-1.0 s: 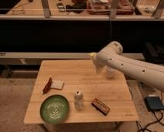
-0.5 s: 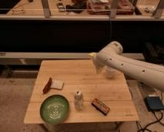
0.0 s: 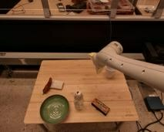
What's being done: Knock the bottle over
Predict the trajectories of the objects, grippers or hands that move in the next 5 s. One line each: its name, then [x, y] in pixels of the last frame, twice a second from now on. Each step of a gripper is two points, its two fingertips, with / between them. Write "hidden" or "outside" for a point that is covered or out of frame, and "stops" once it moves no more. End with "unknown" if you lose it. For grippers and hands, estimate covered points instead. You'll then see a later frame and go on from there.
robot's right gripper: [96, 71]/[88, 55] [96, 71]/[88, 55] [96, 71]/[88, 55] [96, 71]/[88, 56] [96, 77]/[93, 70] [109, 90]/[108, 89] [109, 94]/[108, 93] [103, 114]/[102, 113] [92, 124]/[91, 123] [84, 126]/[83, 125] [83, 122]/[82, 121]

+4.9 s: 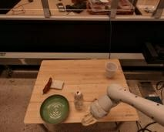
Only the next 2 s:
clear plastic bottle: [79, 101] [79, 101] [79, 101] [74, 94] [71, 90]
robot's right gripper: [83, 123]/[82, 122] [84, 122]/[83, 121] [83, 121]/[82, 120] [71, 104]/[71, 103] [63, 94]/[60, 87]

